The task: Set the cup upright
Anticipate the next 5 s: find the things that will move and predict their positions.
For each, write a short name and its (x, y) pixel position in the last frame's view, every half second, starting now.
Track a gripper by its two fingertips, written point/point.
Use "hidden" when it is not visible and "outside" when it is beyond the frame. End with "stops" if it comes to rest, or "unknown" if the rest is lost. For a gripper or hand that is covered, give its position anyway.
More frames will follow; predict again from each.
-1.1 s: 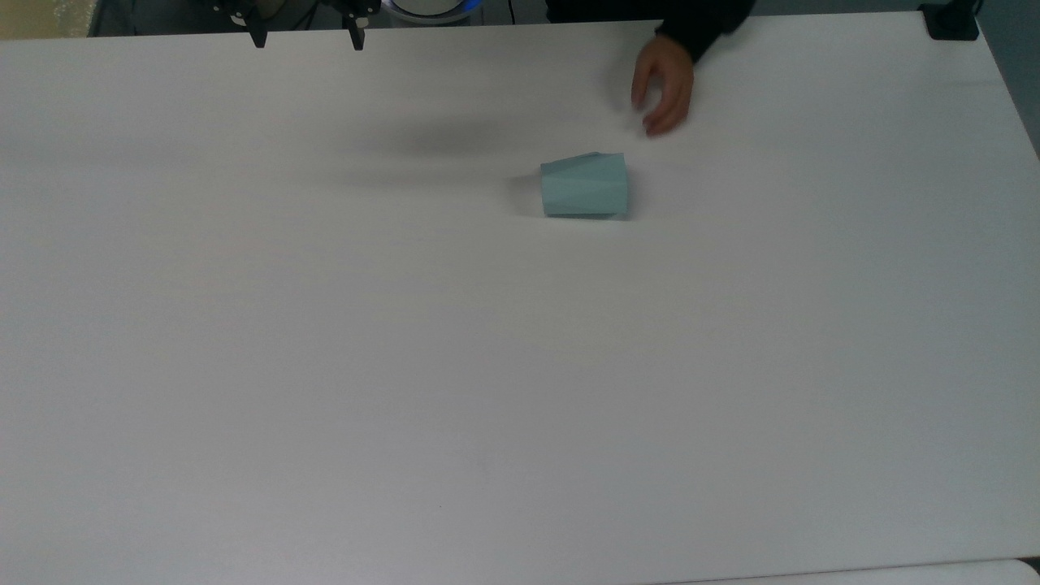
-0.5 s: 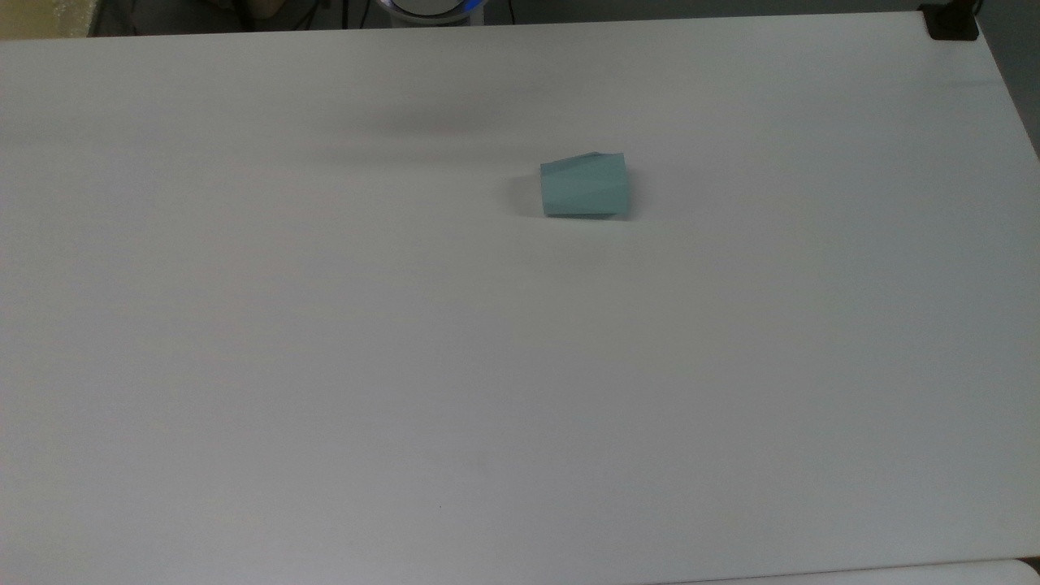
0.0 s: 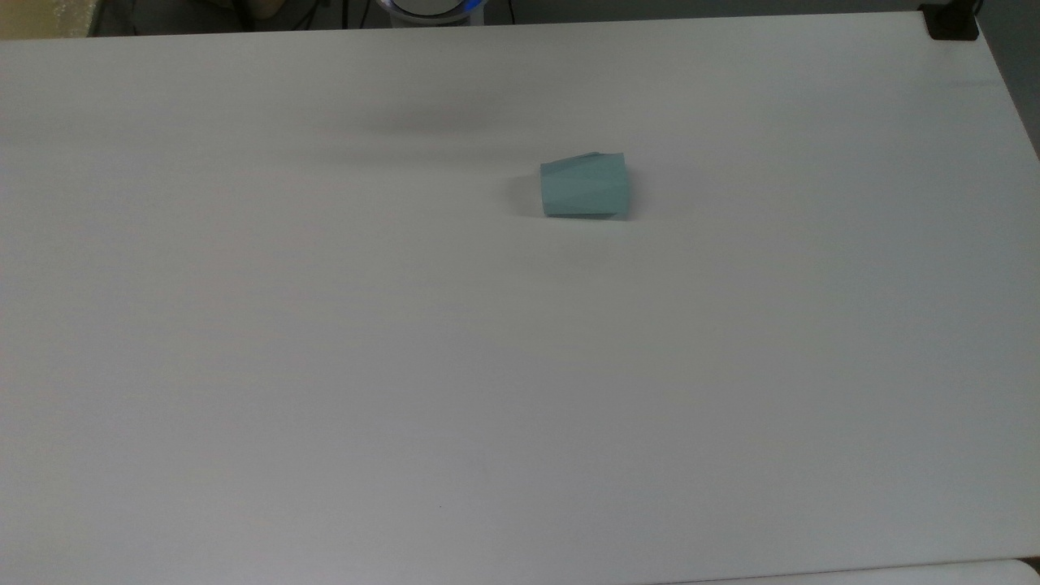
teal faceted cup: (587, 185) (587, 185) (587, 185) (587, 185) (587, 185) (587, 185) (585, 187) (585, 187) (579, 187) (579, 181) (565, 172)
black robot gripper: outside outside (508, 26)/(588, 54) (590, 107)/(658, 131) (615, 138)/(671, 163) (616, 160)/(664, 185) (583, 169)/(622, 200) (580, 172)/(598, 186) (574, 172)/(586, 183) (571, 164)/(579, 172) (541, 155)/(550, 161)

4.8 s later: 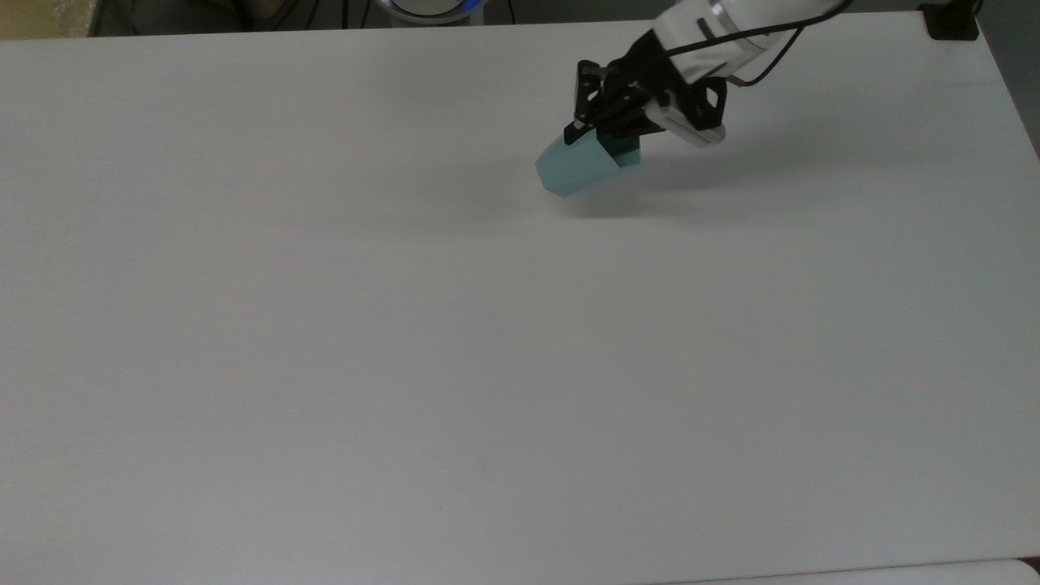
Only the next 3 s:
teal faceted cup: (585, 158) (520, 197) (450, 190) (432, 200) (422, 209) stops
black robot gripper: (567, 140)/(575, 146) (484, 185)/(496, 188) (411, 183)/(424, 186) (393, 190)/(405, 194) (377, 194)/(398, 201) (357, 189)/(407, 201) (340, 177)/(418, 195)

